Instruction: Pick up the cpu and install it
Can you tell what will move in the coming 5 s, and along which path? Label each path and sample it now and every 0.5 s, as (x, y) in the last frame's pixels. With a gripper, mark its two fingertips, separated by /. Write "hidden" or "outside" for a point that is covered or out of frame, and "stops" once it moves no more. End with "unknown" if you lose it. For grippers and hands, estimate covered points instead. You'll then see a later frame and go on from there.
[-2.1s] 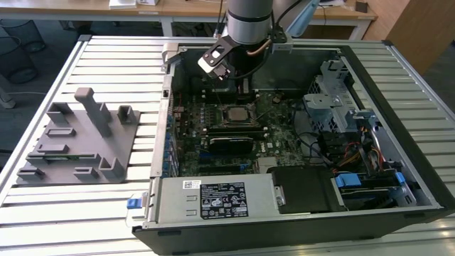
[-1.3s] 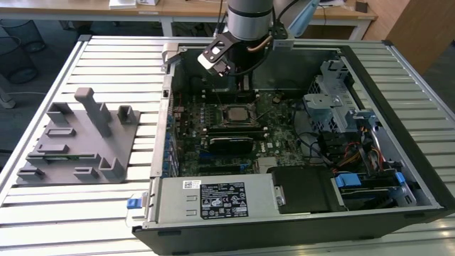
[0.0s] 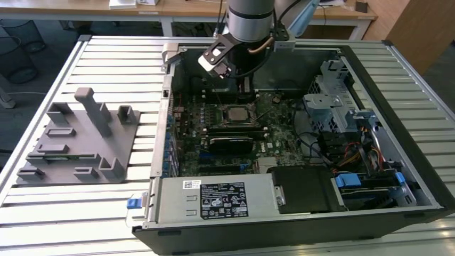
gripper: (240, 106)/(240, 106) (241, 106)/(241, 106) (242, 105)/(242, 105) (242, 103)/(242, 103) (242, 101)/(242, 101) (243, 100)/(243, 100) (246, 100)/(246, 100) (247, 97)/(247, 97) (247, 96)/(247, 96) (250, 96)/(250, 96) (252, 98)/(252, 97)

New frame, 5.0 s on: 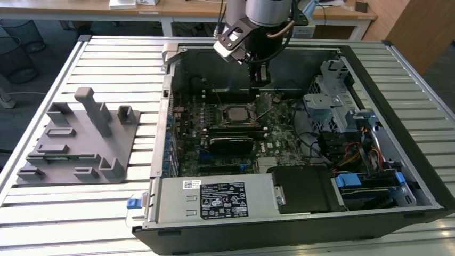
gripper: (252, 98)/(252, 97) (253, 98)/(253, 98) (257, 99)/(257, 98) (261, 99)/(261, 99) (262, 99)/(262, 99) (267, 99)/(267, 99) (270, 98)/(270, 98) (273, 98)/(273, 98) (275, 99)/(275, 99) (275, 102)/(275, 102) (273, 103)/(273, 103)

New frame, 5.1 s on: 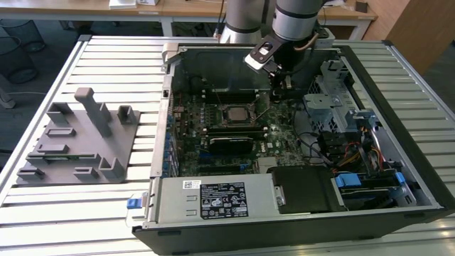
gripper: (272, 103)/(272, 103) (270, 103)/(270, 103) (269, 104)/(269, 104) (267, 104)/(267, 104) (266, 105)/(266, 105) (264, 106)/(264, 106) (262, 106)/(262, 106) (260, 107)/(260, 107) stops

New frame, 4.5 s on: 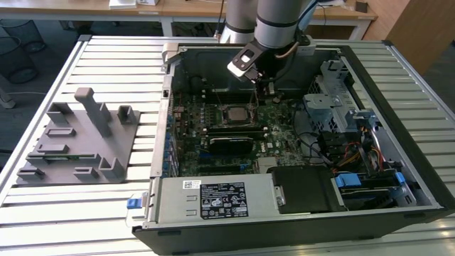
metal CPU socket lever: (255, 110) (255, 110) (254, 110) (254, 110) (253, 110) (252, 110) (250, 111) (247, 112) (245, 113) (243, 113) (242, 115)
gripper: (259, 108)/(259, 107) (258, 108)/(258, 108) (257, 109)/(257, 108) (257, 109)/(257, 109) (256, 110)/(256, 109) (255, 110)/(255, 110) (251, 111)/(251, 111) (244, 112)/(244, 111) (238, 112)/(238, 112) (233, 112)/(233, 112) (229, 113)/(229, 113)

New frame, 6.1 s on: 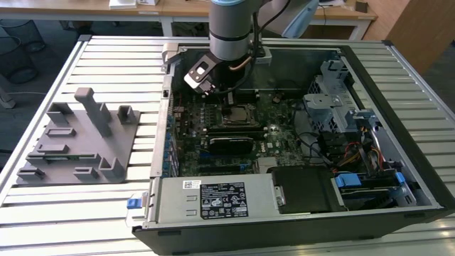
gripper: (225, 116)/(225, 116) (225, 117)/(225, 117) (224, 117)/(224, 116) (225, 115)/(225, 115) (225, 115)/(225, 114) (226, 114)/(226, 114) (230, 114)/(230, 114) (232, 114)/(232, 114) stops

